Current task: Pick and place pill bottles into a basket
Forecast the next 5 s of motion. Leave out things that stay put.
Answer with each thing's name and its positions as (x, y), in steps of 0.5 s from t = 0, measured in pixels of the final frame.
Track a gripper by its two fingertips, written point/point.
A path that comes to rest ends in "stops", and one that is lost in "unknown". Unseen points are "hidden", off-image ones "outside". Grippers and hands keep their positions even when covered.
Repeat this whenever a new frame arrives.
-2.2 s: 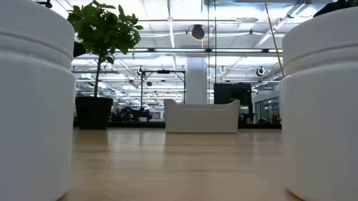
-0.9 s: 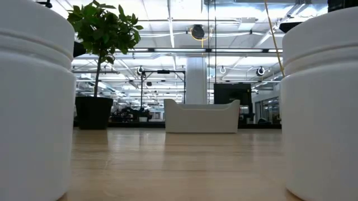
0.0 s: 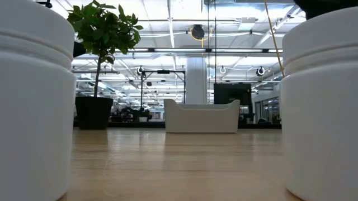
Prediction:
white pill bottle: hidden hidden hidden hidden hidden hidden hidden hidden (254, 79) (207, 62) (204, 80)
robot's right gripper: outside outside outside outside outside outside outside (334, 96)/(330, 98) (239, 53)/(241, 59) (207, 53)/(211, 57) (204, 70)/(207, 72)

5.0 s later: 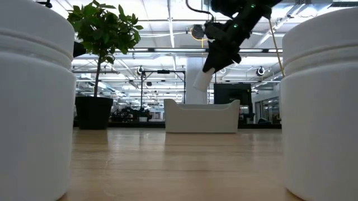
white pill bottle: (204, 79) (206, 93) (209, 108) (210, 112) (211, 116) stops
robot's right gripper: (204, 70)/(208, 72) (205, 91)/(209, 92) (207, 103)/(211, 104) (208, 103)/(213, 104) (211, 111)/(215, 111) (209, 110)/(214, 110) (213, 101)/(219, 101) (231, 67)/(234, 73) (274, 39)/(270, 56) outside/(317, 24) outside

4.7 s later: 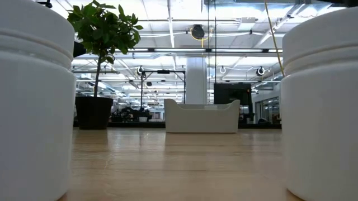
robot's right gripper: outside/(357, 11) outside outside outside outside outside outside outside outside outside outside

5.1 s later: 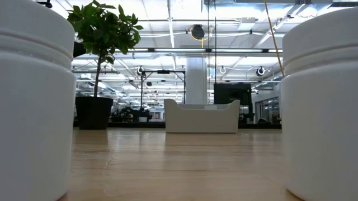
white pill bottle: hidden hidden (284, 21) (210, 49) (205, 73) (209, 88) (214, 101) (220, 114) (221, 117) stops
robot's right gripper: outside outside outside/(267, 10) (209, 40)/(210, 43) (203, 65)/(206, 68) (202, 81)/(205, 83) (211, 96)/(213, 97) (214, 105)/(217, 107) (216, 107)/(219, 108) (215, 107)/(220, 109) (211, 85)/(216, 89)

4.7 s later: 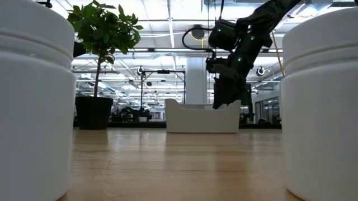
white pill bottle: (335, 106) (335, 106) (335, 106) (335, 106) (335, 106) (335, 106) (335, 106) (333, 106) (332, 106) (332, 106) (279, 86)
robot's right gripper: (214, 104)/(219, 106) (208, 67)/(211, 73) outside outside outside outside/(261, 11) outside/(265, 30) outside/(274, 61) outside/(270, 46) outside/(272, 63) (348, 42)/(284, 72)

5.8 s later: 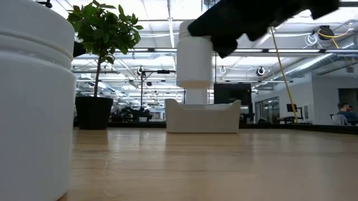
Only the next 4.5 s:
white pill bottle: (195, 54) (188, 70) (181, 86) (179, 103) (183, 114) (187, 118) stops
robot's left gripper: (89, 49)/(88, 47) (89, 49)/(88, 47) (89, 49)/(88, 47) (89, 49)/(88, 47) (89, 49)/(88, 47) (89, 49)/(88, 47) (89, 49)/(88, 47) (89, 49)/(88, 47) (90, 47)/(88, 44) (87, 35)/(86, 31)
robot's right gripper: (194, 33)/(189, 43) (177, 43)/(180, 48) (178, 70)/(182, 72) (176, 92)/(181, 94) (176, 102)/(181, 103) (175, 107)/(180, 108) (172, 101)/(178, 103) (173, 61)/(176, 65) outside/(196, 7) outside

